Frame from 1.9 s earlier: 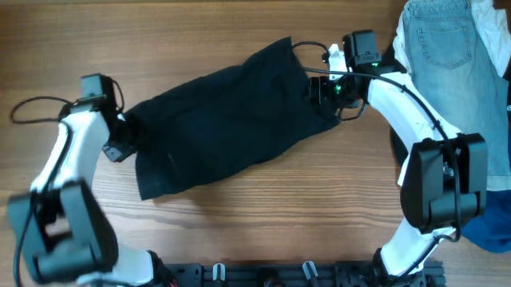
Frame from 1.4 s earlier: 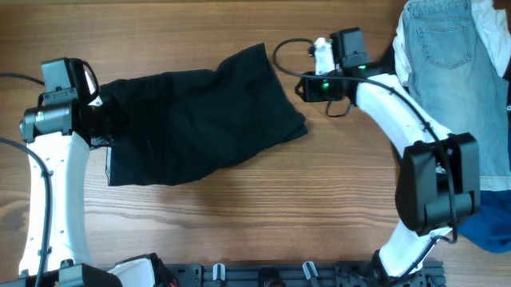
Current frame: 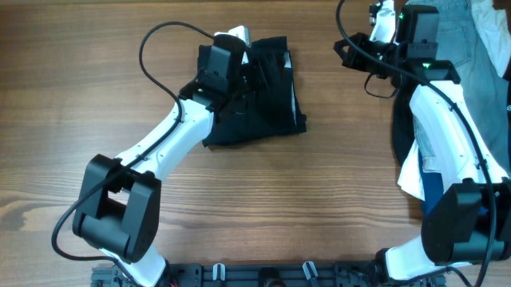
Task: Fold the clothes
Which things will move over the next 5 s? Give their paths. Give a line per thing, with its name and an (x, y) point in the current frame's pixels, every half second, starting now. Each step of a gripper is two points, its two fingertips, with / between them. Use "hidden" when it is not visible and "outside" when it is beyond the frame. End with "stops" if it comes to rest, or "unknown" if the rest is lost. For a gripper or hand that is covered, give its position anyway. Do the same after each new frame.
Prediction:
black shorts: (251, 92) (251, 92) (225, 87) (204, 83) (198, 81) (178, 77) (114, 65) (111, 52) (110, 48) (113, 45) (117, 39)
robot's left gripper: (251, 69)/(283, 60) (235, 83)/(268, 96) (214, 97)/(245, 108) (180, 84)/(214, 91) (227, 100)/(259, 113) (228, 101)/(229, 101) (140, 51)/(141, 50) (113, 25)/(146, 8) (101, 84)/(136, 80) (130, 90)/(161, 76) (143, 82)/(170, 62)
robot's right gripper: (335, 46)/(336, 46) (337, 57)/(341, 58) (337, 59)/(342, 61) (337, 60)/(343, 61) (336, 63)/(344, 65) stops

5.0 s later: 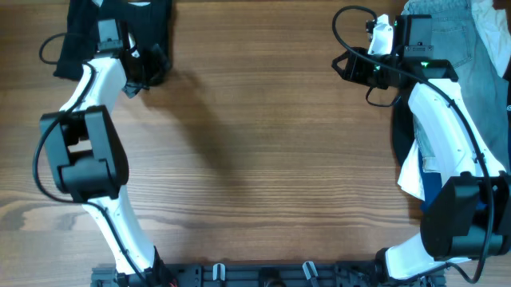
robot's left gripper: (143, 82)/(170, 62) (124, 60)/(166, 50) (110, 85)/(160, 78) (91, 112)/(140, 109) (116, 151)/(157, 147) stops
robot's right gripper: (334, 63)/(346, 67) (330, 38)/(363, 41) (331, 37)/(365, 40) (332, 37)/(365, 40) (332, 37)/(365, 40) (332, 37)/(365, 40) (338, 35)/(374, 37) (338, 142)/(380, 126) (345, 152)/(388, 141) stops

